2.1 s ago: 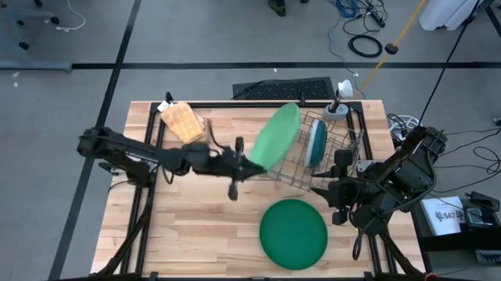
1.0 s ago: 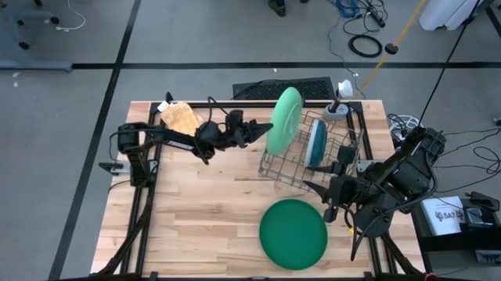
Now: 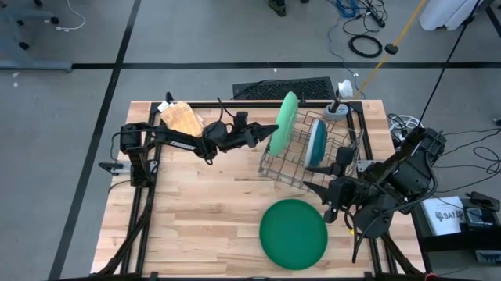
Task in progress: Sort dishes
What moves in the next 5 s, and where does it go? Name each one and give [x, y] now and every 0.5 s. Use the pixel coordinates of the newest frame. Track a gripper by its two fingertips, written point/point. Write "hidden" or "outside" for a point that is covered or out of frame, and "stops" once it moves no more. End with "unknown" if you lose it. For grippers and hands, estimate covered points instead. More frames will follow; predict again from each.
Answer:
light green plate: [283, 124] [284, 124] [284, 127] [281, 126] [280, 128] [279, 130] [277, 131] [274, 130] stops
robot's left gripper: [278, 127]/[278, 127] [278, 126]/[278, 126] [279, 128]/[279, 128] [279, 129]/[279, 129] [279, 130]/[280, 131] [280, 136]/[282, 140] [278, 142]/[280, 149] [269, 144]/[271, 153] [259, 143]/[262, 153] [251, 161]/[252, 173] [260, 228]/[254, 241]

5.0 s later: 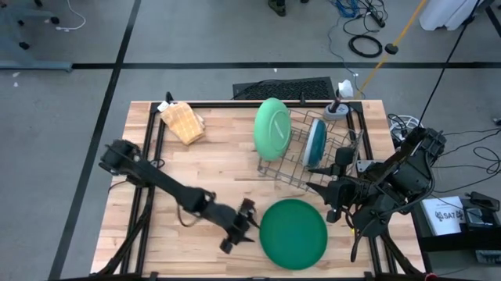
dark green plate: [294, 234] [294, 234] [295, 233] [293, 225] [290, 216] [288, 203] [285, 171] [282, 140] [284, 125] [291, 132] [290, 130]
robot's left gripper: [260, 228]/[254, 241] [266, 239]/[258, 249] [267, 240]/[263, 246] [262, 244]/[262, 245] [264, 243]/[264, 243] [280, 227]/[279, 227] [282, 199]/[282, 199] [283, 159]/[283, 159] [276, 143]/[276, 144] [280, 141]/[280, 141] [281, 138]/[281, 138]

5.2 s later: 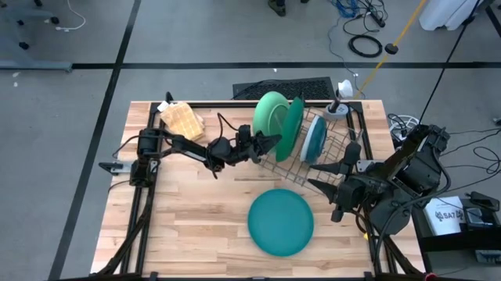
dark green plate: [290, 130] [289, 128] [288, 127] [288, 128] [286, 127] [287, 124] [290, 121] stops
robot's left gripper: [281, 136]/[281, 136] [282, 134]/[282, 135] [282, 133]/[282, 136] [281, 128]/[281, 134] [278, 124]/[281, 129] [282, 123]/[288, 129] [281, 118]/[287, 124] [285, 115]/[291, 121] [294, 124]/[299, 136] [290, 124]/[291, 124] [288, 125]/[289, 127]

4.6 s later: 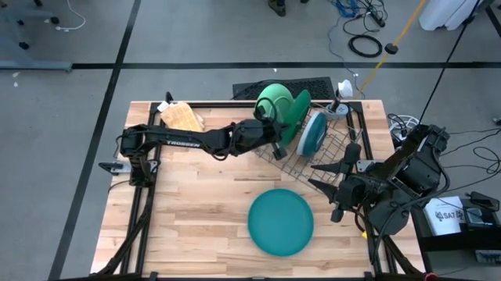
dark green plate: [294, 119] [294, 119] [289, 117] [291, 118] [286, 117] stops
teal plate: [281, 222] [281, 222] [281, 222] [281, 222] [281, 222] [281, 222] [281, 222] [279, 222] [274, 220] [269, 217] [265, 196]
robot's left gripper: [290, 124]/[290, 125] [286, 124]/[287, 126] [274, 117]/[275, 119] [289, 132]/[290, 134] [274, 120]/[275, 122] [277, 152]/[278, 154] [249, 207]/[245, 215] [252, 225]/[246, 233] [259, 230]/[254, 236] [255, 237]/[255, 238] [242, 220]/[242, 221]
robot's right gripper: [309, 179]/[311, 167] [308, 179]/[311, 167] [308, 179]/[310, 167] [308, 179]/[311, 168] [306, 181]/[309, 170] [306, 180]/[309, 169] [306, 186]/[308, 174] [304, 194]/[305, 182] stops

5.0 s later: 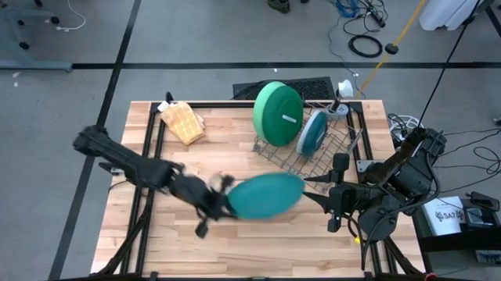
teal plate: [265, 196] [259, 127] [277, 118] [290, 116] [294, 120] [296, 121] [295, 122] [294, 123] [293, 124] [291, 123] [290, 119]
robot's left gripper: [242, 220]/[242, 221] [244, 155]/[244, 156] [271, 131]/[271, 132] [281, 127]/[281, 128] [289, 132]/[289, 132] [289, 130]/[289, 130] [289, 133]/[289, 134] [289, 134]/[290, 138] [288, 129]/[290, 139] [281, 121]/[287, 131] [280, 106]/[289, 116]
robot's right gripper: [303, 191]/[304, 179] [301, 188]/[303, 176] [297, 182]/[299, 171] stops

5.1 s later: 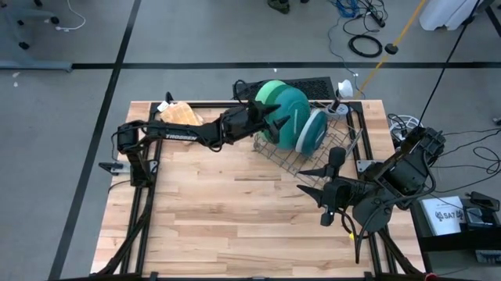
robot's left gripper: [280, 105]/[289, 116] [271, 118]/[277, 131] [251, 155]/[251, 155] [226, 164]/[226, 164] [214, 161]/[214, 161] [206, 160]/[206, 160] [199, 159]/[199, 159] stops
robot's right gripper: [297, 184]/[299, 172] [297, 186]/[299, 174] [279, 205]/[279, 204] [275, 205]/[275, 205] [305, 179]/[305, 179] [309, 174]/[309, 174] [317, 167]/[317, 167] stops

